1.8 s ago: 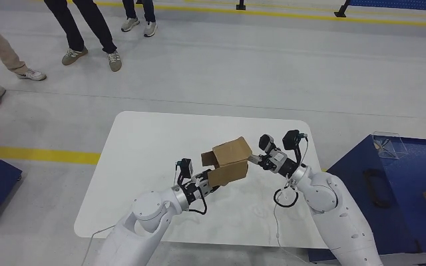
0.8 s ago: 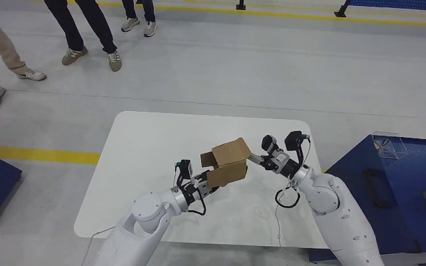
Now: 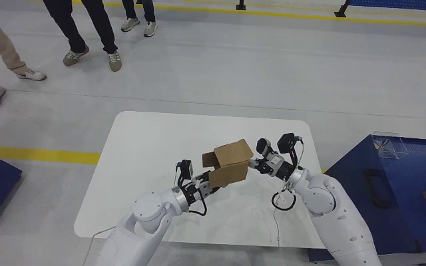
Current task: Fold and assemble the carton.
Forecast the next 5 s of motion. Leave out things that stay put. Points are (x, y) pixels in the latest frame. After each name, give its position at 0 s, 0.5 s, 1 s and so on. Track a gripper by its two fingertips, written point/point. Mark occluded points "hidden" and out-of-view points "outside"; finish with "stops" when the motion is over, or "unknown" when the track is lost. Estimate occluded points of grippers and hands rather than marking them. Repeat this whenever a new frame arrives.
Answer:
brown cardboard carton: (229, 164) (228, 164) (226, 163) (225, 161) (226, 163) (223, 183) (207, 193) (206, 197) hidden (207, 198) (207, 198)
robot's left gripper: (229, 171)/(229, 171) (229, 171)/(229, 171) (230, 171)/(230, 171) (227, 168)/(227, 168) (232, 168)/(232, 167) (228, 197)/(227, 197) (213, 210)/(213, 210) (228, 207)/(212, 189) (217, 202)/(199, 158) (213, 203)/(197, 160) (167, 219)/(187, 188)
robot's right gripper: (241, 160)/(258, 142) (245, 157)/(262, 141) (239, 161)/(256, 144) (280, 134)/(296, 125) (281, 134)/(296, 125) (281, 134)/(296, 125) (281, 134)/(296, 125) (281, 134)/(296, 125) (281, 134)/(296, 125) (279, 135)/(294, 126) (225, 169)/(251, 145)

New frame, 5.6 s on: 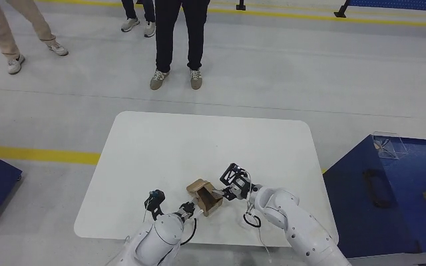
brown cardboard carton: (206, 198) (208, 196) (210, 194) (210, 193) (208, 191) (204, 186) (200, 184) (196, 182) stops
robot's left gripper: (173, 224)/(199, 197) (177, 218)/(200, 190) (184, 215)/(209, 188) (185, 217)/(209, 189) (192, 210)/(208, 176) (197, 213)/(213, 179) (196, 215)/(212, 181) (201, 215)/(216, 180) (201, 201)/(198, 172) (192, 193)/(190, 170) (191, 198)/(182, 183)
robot's right gripper: (212, 193)/(233, 165) (212, 190)/(234, 164) (217, 187)/(240, 161) (214, 185)/(237, 160) (227, 205)/(245, 175) (218, 189)/(240, 164) (209, 172)/(233, 151) (206, 164)/(230, 145) (205, 156)/(233, 139) (201, 161)/(229, 140) (196, 170)/(222, 148)

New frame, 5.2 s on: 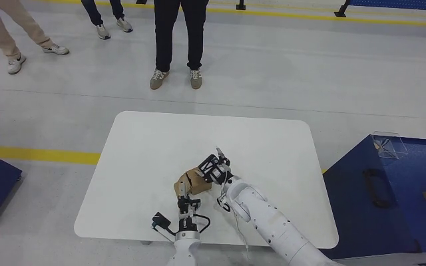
brown cardboard carton: (195, 182) (193, 181) (192, 180) (193, 178) (199, 178) (207, 180) stops
robot's left gripper: (193, 198)/(181, 182) (187, 194)/(174, 178) (175, 187)/(161, 174) (173, 176)/(160, 167) (185, 176)/(176, 164) (204, 186)/(196, 169) (195, 195)/(194, 177) (187, 197)/(193, 176) (195, 198)/(203, 178) stops
robot's right gripper: (194, 172)/(220, 149) (193, 173)/(219, 150) (192, 175)/(216, 151) (193, 174)/(217, 149) (207, 159)/(234, 138) (223, 152)/(253, 136) (223, 152)/(253, 137) (223, 154)/(253, 137) (213, 160)/(242, 140) (210, 165)/(237, 144) (209, 167)/(235, 146)

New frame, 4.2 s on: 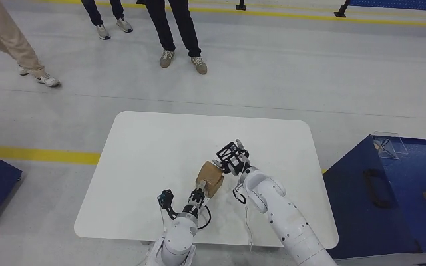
robot's left gripper: (197, 197)/(204, 179) (197, 198)/(205, 178) (198, 196)/(203, 177) (198, 192)/(201, 178) (199, 193)/(201, 177) (199, 193)/(201, 178) (199, 193)/(201, 178) (199, 193)/(201, 180) (199, 193)/(201, 179) (191, 187)/(203, 176) (180, 177)/(212, 191)
robot's right gripper: (212, 162)/(240, 141) (209, 167)/(235, 146) (210, 165)/(236, 144) (208, 167)/(234, 146) (210, 165)/(237, 145) (207, 169)/(232, 148) (208, 168)/(233, 147) (205, 167)/(230, 145) (207, 171)/(232, 149) (216, 161)/(243, 143) (210, 166)/(235, 148)

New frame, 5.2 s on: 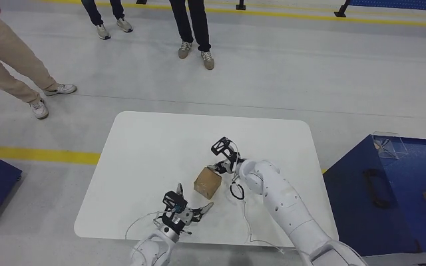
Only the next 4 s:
brown cardboard carton: (208, 183) (204, 187) (210, 187) (214, 189) (211, 193) stops
robot's left gripper: (183, 183)/(214, 205) (185, 182)/(214, 202) (194, 184)/(213, 196) (205, 187)/(219, 193) (200, 205)/(209, 190) (182, 182)/(213, 187) (213, 185)/(213, 185) stops
robot's right gripper: (207, 168)/(230, 149) (203, 170)/(225, 149) (206, 167)/(229, 148) (218, 151)/(243, 140) (217, 157)/(243, 143) stops

